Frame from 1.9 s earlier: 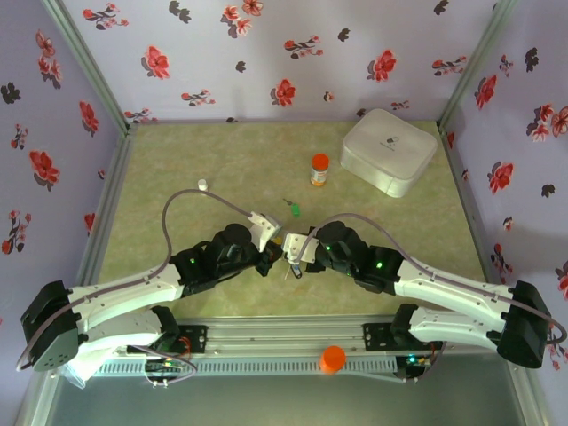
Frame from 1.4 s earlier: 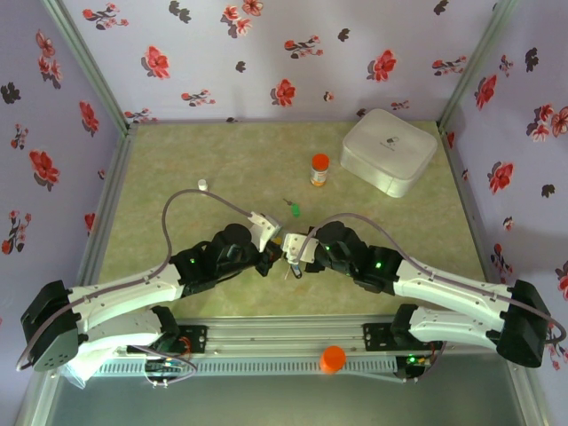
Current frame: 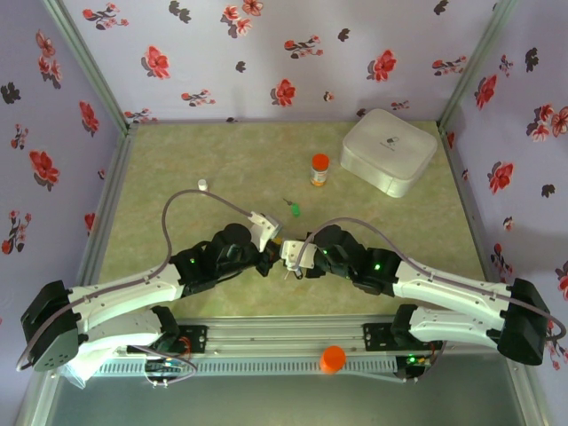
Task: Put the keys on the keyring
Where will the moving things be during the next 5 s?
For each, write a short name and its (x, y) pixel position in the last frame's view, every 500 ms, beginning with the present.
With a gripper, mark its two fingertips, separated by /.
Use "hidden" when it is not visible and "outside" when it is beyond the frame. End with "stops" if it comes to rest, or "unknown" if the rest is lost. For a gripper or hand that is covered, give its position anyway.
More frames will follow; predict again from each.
keyring with tagged keys: (286, 255) (284, 258) (282, 261) (281, 262) (282, 264) stops
robot's left gripper: (286, 243)/(286, 243) (286, 250)/(286, 250) (281, 252)/(281, 252) (281, 254)/(281, 254) (285, 260)/(285, 260) (286, 261)/(286, 261) (286, 261)/(286, 261) (286, 261)/(286, 261) (280, 254)/(284, 267) (278, 256)/(281, 269) (281, 260)/(282, 267)
robot's right gripper: (293, 248)/(293, 247) (304, 252)/(308, 241) (304, 239)/(309, 230) (303, 241)/(307, 232) (303, 242)/(306, 234) (296, 255)/(298, 249) (290, 263)/(290, 256) (288, 261)/(288, 261) (291, 259)/(291, 259) (290, 262)/(290, 262) (286, 264)/(286, 264)

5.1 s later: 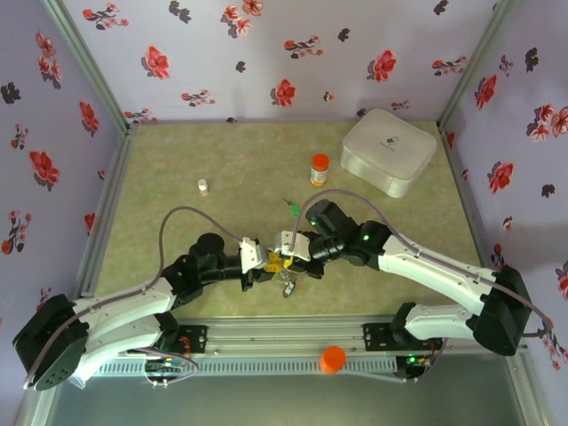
robot's right gripper: (285, 264)/(285, 264) (287, 262)/(288, 256) (291, 264)/(292, 256) (290, 262)/(291, 259) (290, 262)/(290, 262) (290, 264)/(291, 261) (292, 263)/(293, 254) (289, 265)/(290, 257) (287, 263)/(287, 263) (289, 262)/(289, 262) (290, 266)/(290, 258)

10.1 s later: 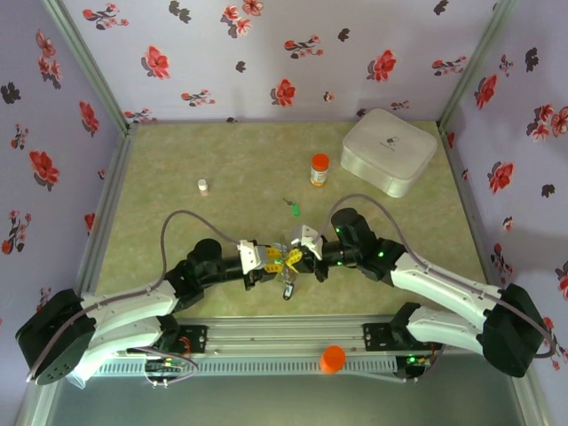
robot's right gripper: (287, 262)/(287, 262) (288, 261)/(288, 261) (292, 262)/(293, 252) (292, 261)/(294, 251) (289, 262)/(289, 257) (289, 259)/(289, 258) (289, 261)/(289, 261) (297, 262)/(298, 253) (294, 263)/(296, 254) (293, 260)/(294, 254) (293, 258)/(293, 258)

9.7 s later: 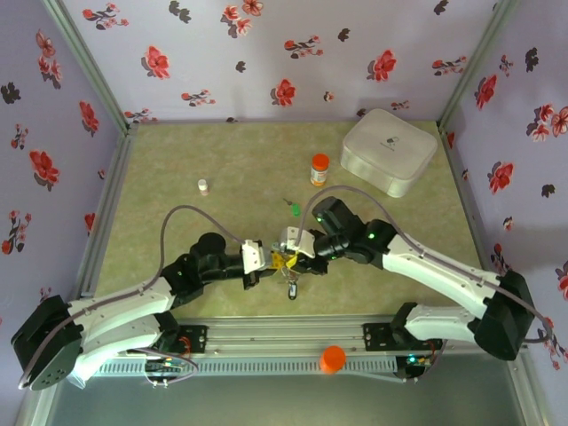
robot's left gripper: (284, 262)/(284, 262) (282, 264)/(282, 264) (282, 263)/(282, 263) (283, 264)/(283, 264) (285, 265)/(285, 265) (285, 264)/(285, 264) (283, 260)/(283, 260) (283, 259)/(283, 259) (282, 260)/(282, 260) (282, 259)/(282, 259) (279, 250)/(283, 263)

